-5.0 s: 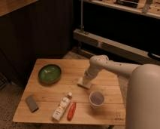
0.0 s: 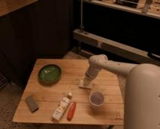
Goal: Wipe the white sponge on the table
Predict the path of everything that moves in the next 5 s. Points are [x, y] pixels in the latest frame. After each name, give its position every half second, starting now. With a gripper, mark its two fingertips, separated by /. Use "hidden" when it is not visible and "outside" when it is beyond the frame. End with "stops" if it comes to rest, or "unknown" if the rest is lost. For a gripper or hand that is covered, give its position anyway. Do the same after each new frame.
white sponge: [86, 85] [86, 84] [86, 82] [83, 79] [83, 76] [84, 76] [85, 78] [86, 79] [87, 78] [87, 78] [88, 77]
robot's right gripper: [84, 83]/[86, 82] [86, 83]/[88, 82] [84, 81]/[86, 80] [81, 78]/[82, 77] [80, 75]/[82, 74] [82, 73]/[85, 71] [79, 78]/[85, 73] [81, 80]/[88, 74] [80, 81]/[88, 74] [79, 81]/[87, 74] [80, 82]/[88, 75]

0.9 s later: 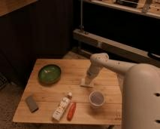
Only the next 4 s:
white sponge: [87, 83] [84, 80] [82, 77] [83, 75] [84, 77] [86, 79] [86, 79] [87, 78] [88, 77]
robot's right gripper: [85, 82]/[87, 81] [81, 79]/[83, 78] [80, 76]/[82, 75] [82, 73]/[84, 71] [79, 77]/[85, 73] [81, 80]/[89, 73] [79, 80]/[87, 74] [79, 81]/[88, 74] [80, 82]/[88, 75]

